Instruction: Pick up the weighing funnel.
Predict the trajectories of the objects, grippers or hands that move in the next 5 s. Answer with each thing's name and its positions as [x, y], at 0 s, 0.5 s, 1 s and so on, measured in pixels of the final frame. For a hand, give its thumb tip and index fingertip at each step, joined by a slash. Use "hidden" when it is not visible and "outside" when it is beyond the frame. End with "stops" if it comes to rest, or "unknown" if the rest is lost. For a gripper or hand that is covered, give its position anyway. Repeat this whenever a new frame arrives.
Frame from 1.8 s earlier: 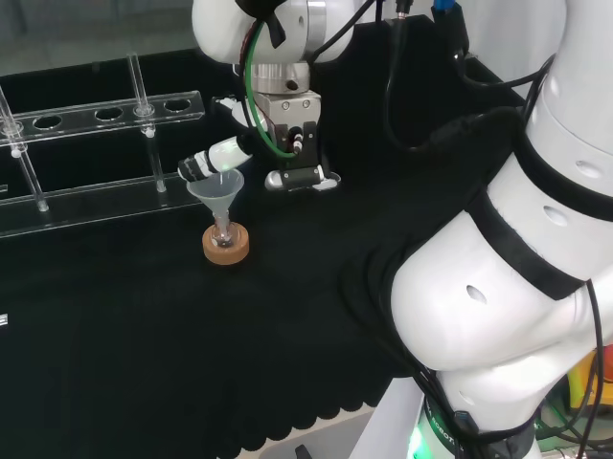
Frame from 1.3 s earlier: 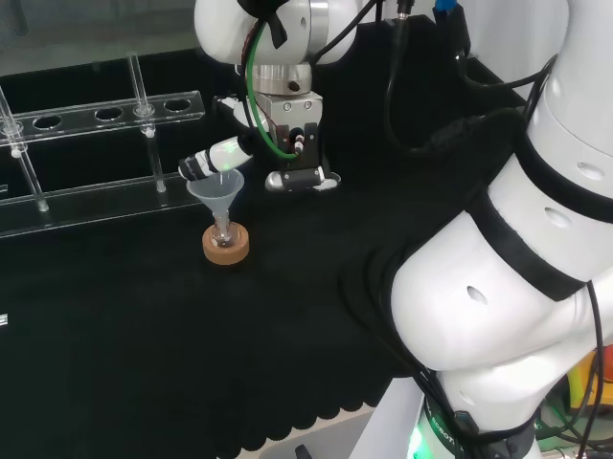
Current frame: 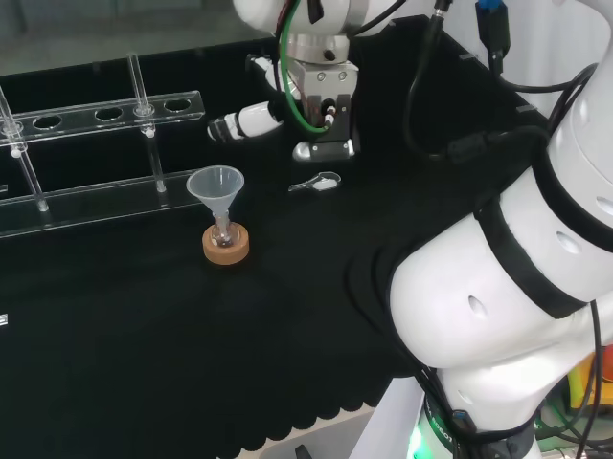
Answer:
robot hand: [212, 133]/[248, 63] [245, 139]/[269, 69] [274, 149]/[285, 79] [289, 166]/[289, 100] [303, 181]/[292, 117] [306, 184]/[293, 121] [304, 188]/[296, 130] [308, 189]/[303, 142] [312, 194]/[309, 155] [315, 197]/[314, 164] [317, 198]/[317, 166]

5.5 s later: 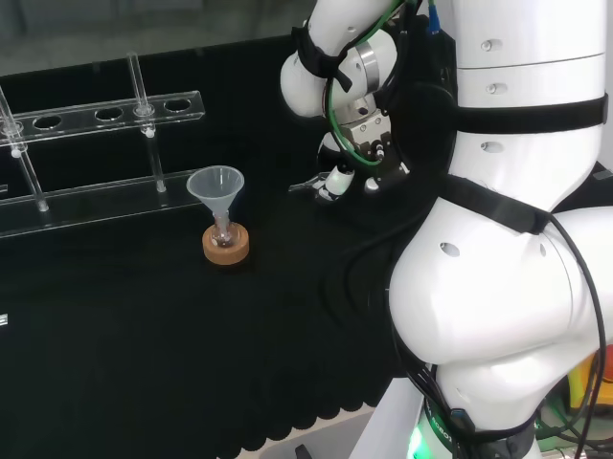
robot hand: [319, 198]/[320, 168] [318, 198]/[320, 169] [316, 197]/[319, 170] [314, 196]/[318, 171] [315, 194]/[319, 172] [315, 193]/[319, 172] [313, 194]/[317, 173] [311, 196]/[315, 174] [310, 194]/[314, 173] [314, 191]/[317, 170] [316, 186]/[320, 165]

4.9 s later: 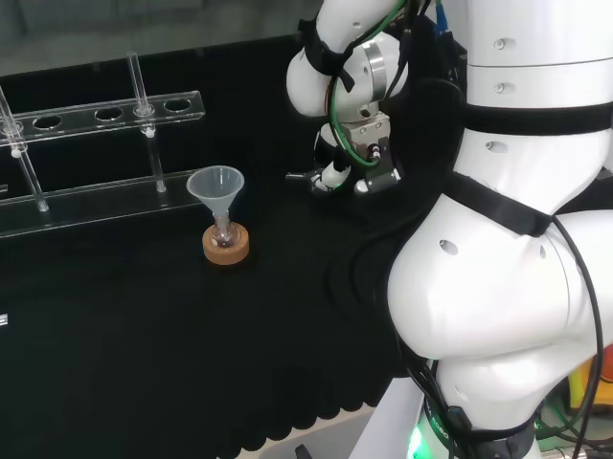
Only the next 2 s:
glass weighing funnel with white powder: [314, 176] [318, 164] [322, 152] [325, 141] [329, 133]
robot hand: [315, 188]/[319, 167] [319, 176]/[323, 155] [323, 165]/[326, 142] [326, 154]/[329, 131] [329, 146]/[332, 123]

